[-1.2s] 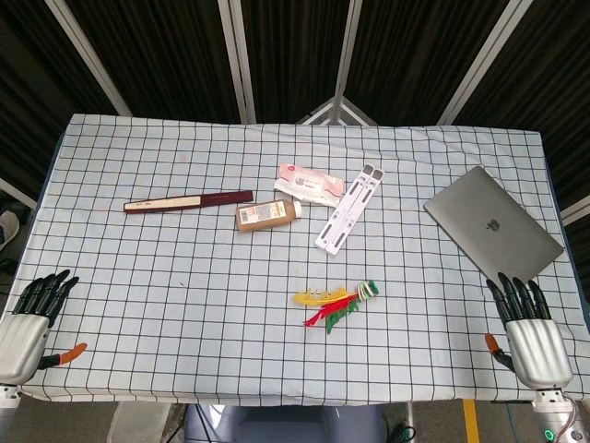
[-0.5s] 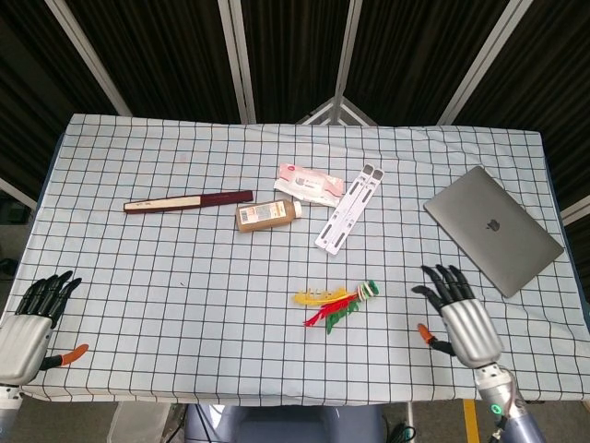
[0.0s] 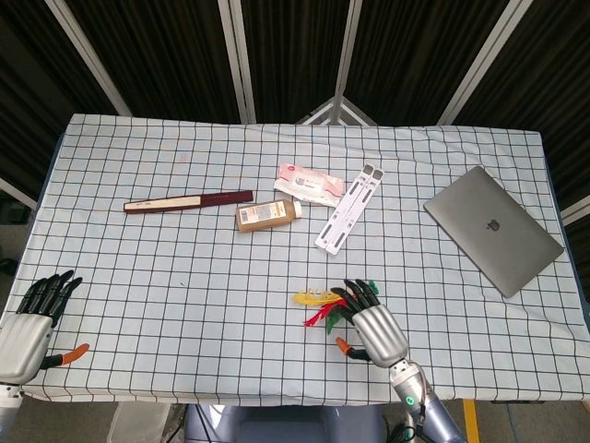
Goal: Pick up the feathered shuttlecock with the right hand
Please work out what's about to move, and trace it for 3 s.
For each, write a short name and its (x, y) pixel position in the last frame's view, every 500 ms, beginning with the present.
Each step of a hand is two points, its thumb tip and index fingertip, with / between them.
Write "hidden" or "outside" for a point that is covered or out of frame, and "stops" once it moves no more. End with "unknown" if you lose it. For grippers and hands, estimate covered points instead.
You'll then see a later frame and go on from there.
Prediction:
colorful feathered shuttlecock: (339, 304) (339, 304) (339, 304) (338, 305) (346, 291) (366, 278) (385, 274)
right robot hand: (337, 339)/(330, 312) (311, 339)/(304, 322) (308, 331)/(305, 321) (308, 325)/(307, 320) (329, 297)/(329, 293) (371, 270)/(371, 251) (409, 258)/(408, 220)

